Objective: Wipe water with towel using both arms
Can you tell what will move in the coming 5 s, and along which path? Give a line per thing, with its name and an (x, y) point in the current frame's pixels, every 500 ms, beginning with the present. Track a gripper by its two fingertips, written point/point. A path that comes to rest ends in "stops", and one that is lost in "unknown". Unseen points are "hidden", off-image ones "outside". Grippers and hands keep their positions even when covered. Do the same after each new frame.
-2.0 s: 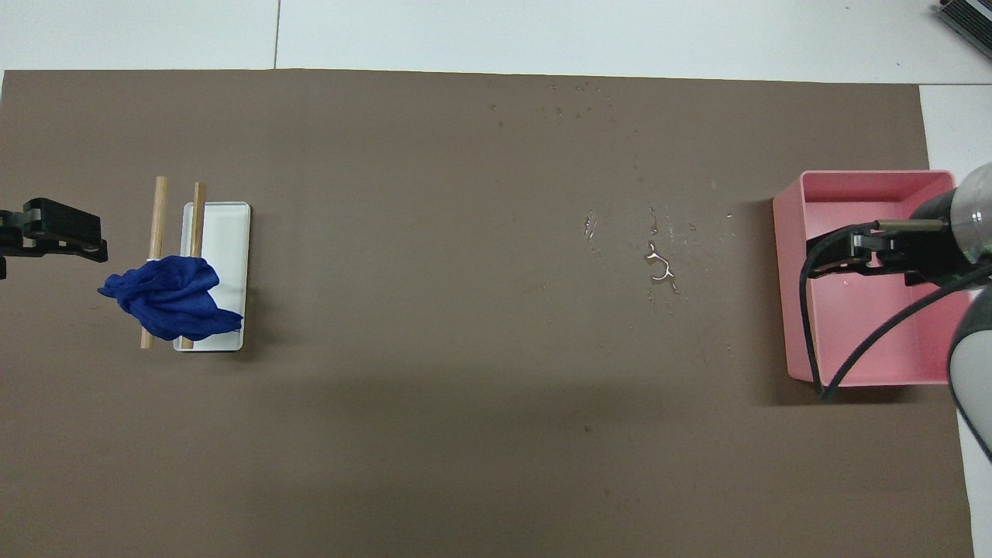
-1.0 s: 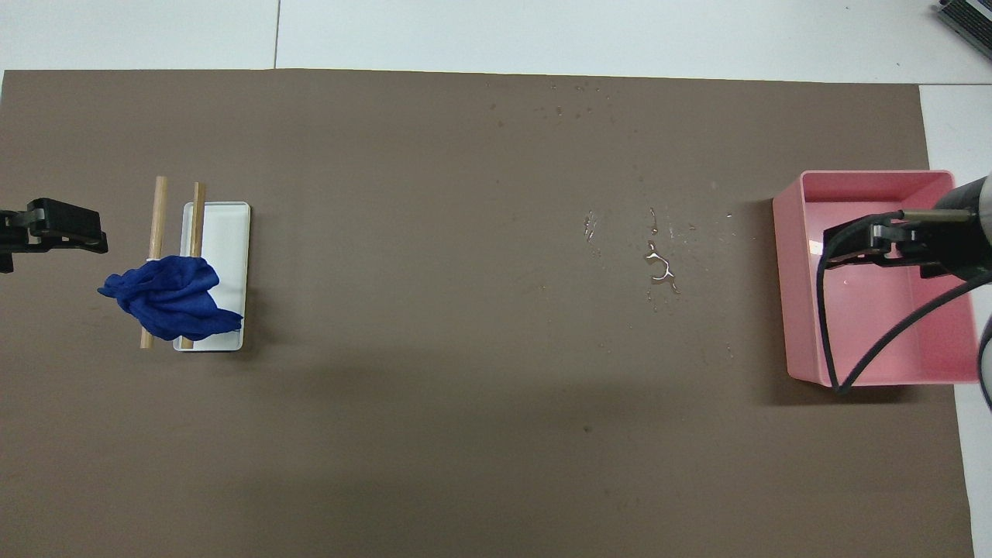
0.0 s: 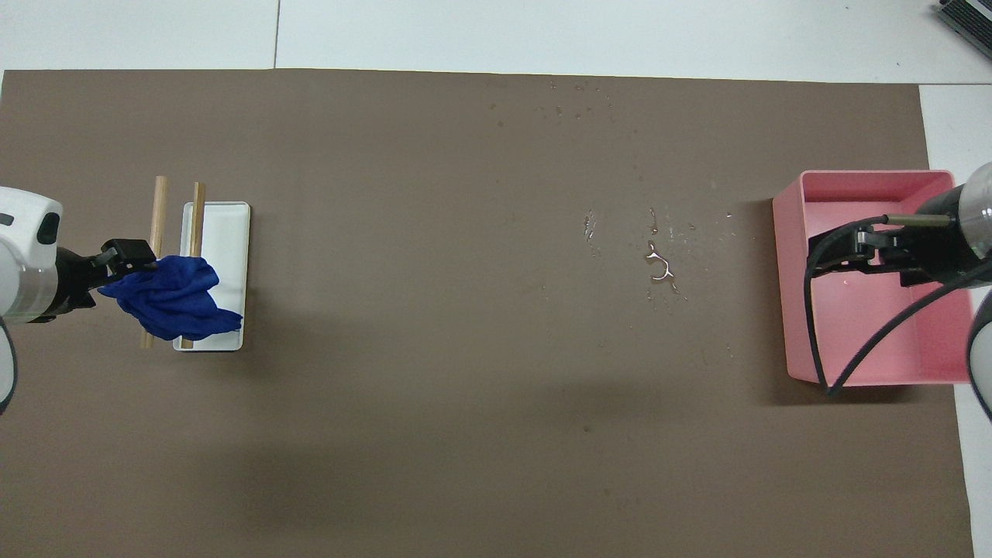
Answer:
blue towel: (172, 299) (173, 299) (188, 301) (248, 311) (339, 315) (418, 284) (476, 260) (512, 267) (516, 273) (506, 271) (502, 277)
robot's left gripper: (149, 260)/(90, 295) (147, 270)/(116, 288) (129, 285)/(114, 294) (189, 288)/(177, 300) (300, 296)/(293, 312) (376, 253)/(375, 273) (462, 231)/(466, 255) (492, 252)/(495, 276) (487, 270)/(490, 292) (480, 264)/(484, 287) (418, 239)/(422, 337)
robot's right gripper: (902, 277)/(814, 268) (905, 275)/(816, 266) (904, 275)/(815, 266) (821, 279)/(745, 243) (681, 302)/(631, 229) (595, 329)/(567, 245) (543, 327)/(529, 240) (538, 322)/(524, 230) (528, 310)/(517, 228) (511, 282)/(509, 267) (528, 272)/(526, 259)

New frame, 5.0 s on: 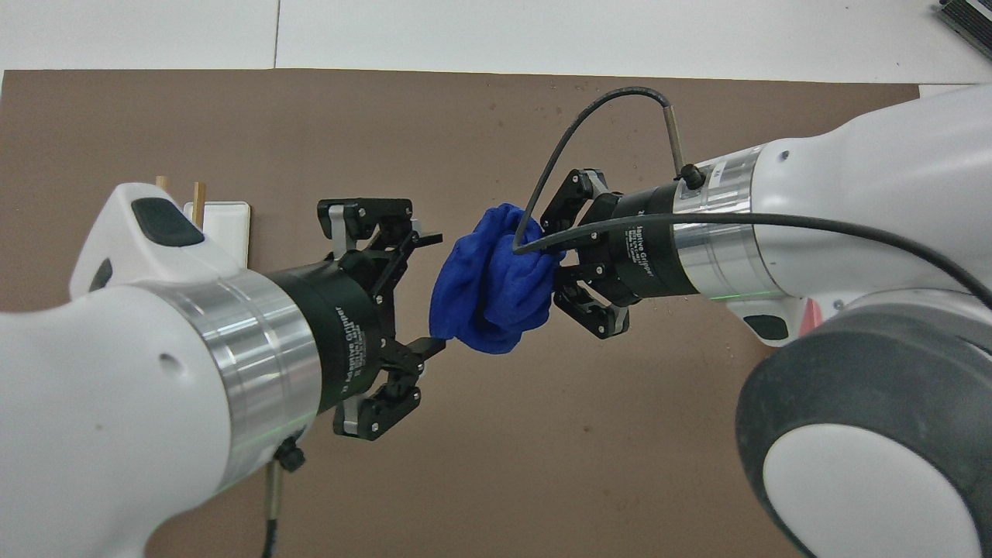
blue towel: (494, 281) (576, 238) (671, 173) (662, 141) (655, 169) (653, 201) (654, 229) (668, 308) (713, 340) (832, 323) (918, 318)
robot's left gripper: (432, 239)/(439, 330) (266, 254)/(238, 356) (113, 284)/(58, 363) (60, 313)/outside (60, 255)/outside (66, 269)/outside (71, 271)/outside (88, 271)/outside (92, 270)/(4, 284) (106, 269)/(21, 281) (113, 275)/(29, 287)
robot's right gripper: (526, 276)/(523, 262) (596, 221)/(593, 209) (687, 155)/(682, 146) (682, 100)/(677, 94) (670, 174)/(664, 169) (667, 213)/(661, 209) (675, 294)/(669, 290) (692, 362)/(685, 358) (733, 336)/(725, 331) (871, 303)/(861, 297) (965, 307)/(955, 305)

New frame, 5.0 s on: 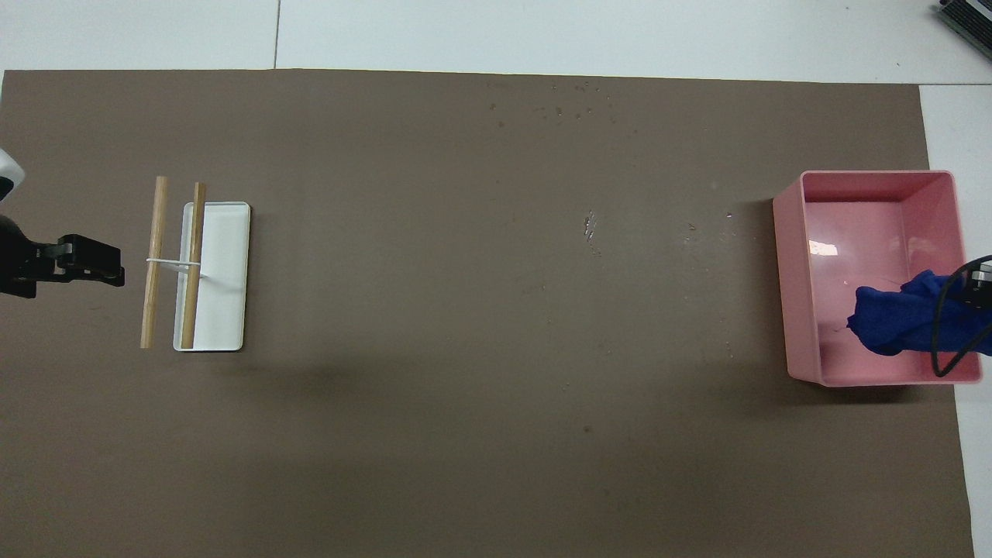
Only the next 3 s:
blue towel: (921, 316) (894, 333) (871, 339) (862, 338) stops
robot's left gripper: (113, 275)/(29, 287) (116, 274)/(32, 285) (124, 274)/(40, 283) (159, 280)/(74, 282) stops
robot's right gripper: (964, 306)/(954, 303) (927, 326)/(918, 325) (919, 325)/(890, 321) (967, 295)/(899, 292) (925, 272)/(844, 266) (901, 266)/(811, 255) (938, 274)/(845, 259)

